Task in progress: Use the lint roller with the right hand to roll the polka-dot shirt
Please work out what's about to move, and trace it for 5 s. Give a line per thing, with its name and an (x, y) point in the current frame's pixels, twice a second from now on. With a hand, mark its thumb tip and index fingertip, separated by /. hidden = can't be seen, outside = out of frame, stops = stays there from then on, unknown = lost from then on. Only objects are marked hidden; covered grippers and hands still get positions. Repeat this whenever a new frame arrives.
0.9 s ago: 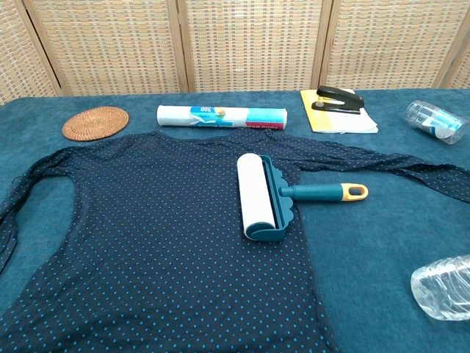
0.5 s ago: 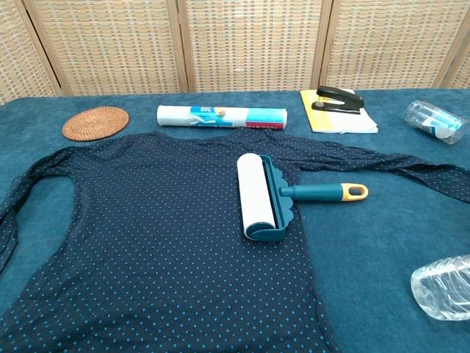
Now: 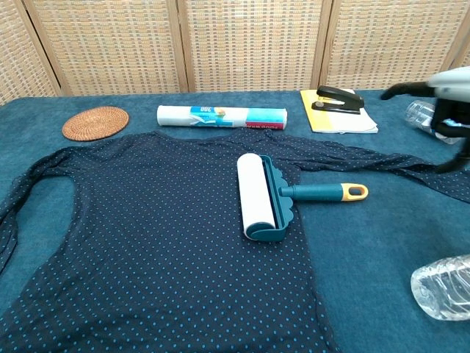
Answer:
teal lint roller with white roll: (279, 196) (279, 196) (279, 196) (281, 196) (281, 181) (287, 166) (282, 179) (240, 207) (215, 231) (257, 207) (261, 203)
right robot hand: (437, 170)/(382, 98) (347, 195)/(319, 160) (337, 200)/(312, 175) (323, 203)/(308, 184) (322, 178)/(308, 163) (327, 150)/(311, 139) (321, 159)/(305, 149) (283, 188)/(266, 177) (261, 204)/(242, 192) (299, 177)/(280, 167) (303, 174)/(283, 164)

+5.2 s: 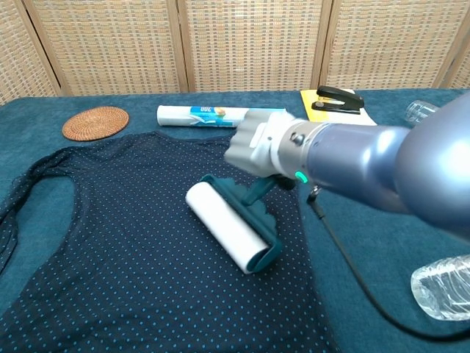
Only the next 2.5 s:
teal lint roller with white roll: (240, 216) (194, 253) (200, 256) (263, 212) (299, 188) (304, 189)
right robot hand: (284, 187)/(264, 176) (243, 220)/(223, 207) (248, 221)/(227, 209) (305, 182)/(286, 171) (345, 158)/(298, 132) (385, 134)/(325, 75)

